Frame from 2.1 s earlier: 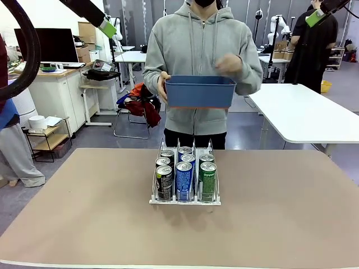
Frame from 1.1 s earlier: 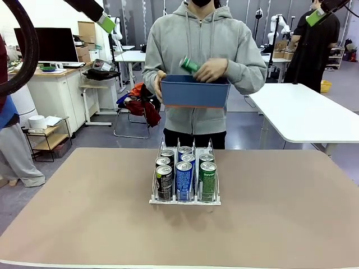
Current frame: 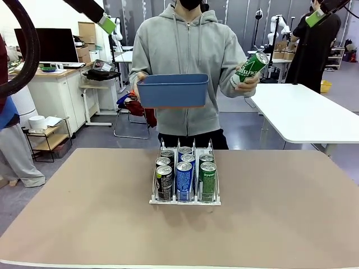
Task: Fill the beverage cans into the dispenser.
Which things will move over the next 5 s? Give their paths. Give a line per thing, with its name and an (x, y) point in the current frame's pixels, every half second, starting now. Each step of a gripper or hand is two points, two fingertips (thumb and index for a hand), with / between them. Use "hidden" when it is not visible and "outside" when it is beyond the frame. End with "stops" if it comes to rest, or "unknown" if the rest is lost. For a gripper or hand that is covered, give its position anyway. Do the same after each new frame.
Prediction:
green and white Chilsung cider can: (250, 69) (250, 66) (257, 66) (264, 66) (266, 66) (264, 66) (264, 64) (266, 64) stops
blue plastic bin: (173, 91) (171, 91) (177, 93) (183, 94) (185, 95) stops
hand on the left: (144, 78)/(140, 98) (142, 78)/(139, 98) (147, 79)/(144, 99) (153, 79)/(150, 100) (155, 79)/(152, 100) stops
hand on the right: (237, 68)/(245, 81) (237, 66)/(246, 78) (243, 66)/(252, 78) (249, 67)/(259, 78) (250, 67)/(261, 78) (249, 67)/(260, 78) (249, 64)/(259, 76) (251, 64)/(263, 77) stops
robot's right gripper: (316, 22)/(308, 24) (316, 22)/(308, 24) (316, 22)/(308, 24) (316, 22)/(308, 23) (303, 33)/(295, 33) (293, 46)/(286, 46) (288, 54)/(281, 54) (279, 56)/(273, 56) (274, 60)/(268, 59) (268, 64)/(267, 64) (273, 63)/(269, 63)

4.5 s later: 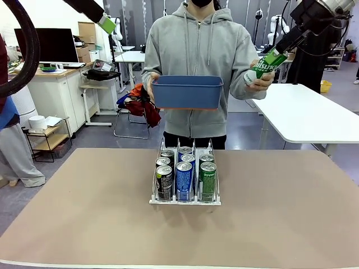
green and white Chilsung cider can: (266, 66) (266, 67) (266, 67) (266, 67) (266, 68) (266, 68) (266, 68) (276, 92) (285, 116) (285, 146) (283, 159)
blue plastic bin: (187, 92) (187, 92) (186, 92) (184, 92) (177, 91) (176, 93) (176, 94) (182, 95) (189, 96) stops
hand on the left: (158, 77)/(155, 99) (157, 77)/(154, 98) (156, 77)/(153, 98) (154, 76)/(152, 97) (147, 76)/(144, 96) (144, 78)/(142, 99) (142, 80)/(142, 103) (150, 81)/(149, 103) (157, 82)/(156, 103) (160, 81)/(159, 102) (160, 81)/(159, 101)
hand on the right: (251, 65)/(261, 77) (251, 66)/(262, 78) (251, 66)/(262, 78) (251, 66)/(262, 78) (250, 67)/(262, 79) (256, 73)/(274, 86) (264, 80)/(288, 94) (246, 82)/(261, 99) (229, 84)/(234, 104) (221, 85)/(223, 106) (221, 84)/(223, 105)
robot's right gripper: (268, 64)/(267, 64) (273, 63)/(269, 63) (273, 63)/(269, 63) (273, 64)/(269, 63) (273, 64)/(269, 64) (273, 64)/(269, 64) (273, 64)/(269, 64) (279, 70)/(276, 70) (298, 99)/(298, 102) (288, 144)/(289, 152) (288, 150)/(289, 158)

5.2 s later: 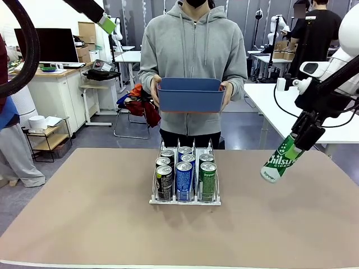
green and white Chilsung cider can: (283, 159) (254, 170) (238, 176) (230, 181) (223, 187) (214, 181) (210, 175) (208, 179) (208, 183) stops
green soda can: (207, 182) (207, 182) (207, 182) (207, 182) (207, 182) (205, 177) (204, 172) stops
green soda can: (206, 173) (206, 173) (206, 173) (206, 173) (206, 173) (206, 169) (206, 164) hidden hidden hidden hidden
robot's right gripper: (287, 150)/(288, 158) (259, 161)/(259, 172) (240, 167)/(240, 181) (237, 172)/(237, 186) (226, 178)/(226, 193) (218, 171)/(218, 186) (215, 164)/(214, 178) (212, 173)/(211, 185) (210, 174)/(211, 186) (210, 174)/(210, 186) (210, 170)/(210, 186)

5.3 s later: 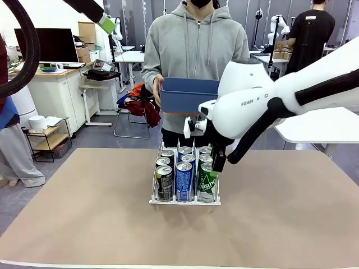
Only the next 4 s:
robot's right gripper: (213, 157)/(213, 175) (224, 144)/(220, 162) (233, 137)/(227, 154) (232, 136)/(226, 154) (235, 133)/(228, 149) (262, 75)/(256, 83) (277, 33)/(269, 37) (279, 26)/(270, 30) (279, 25)/(270, 30)

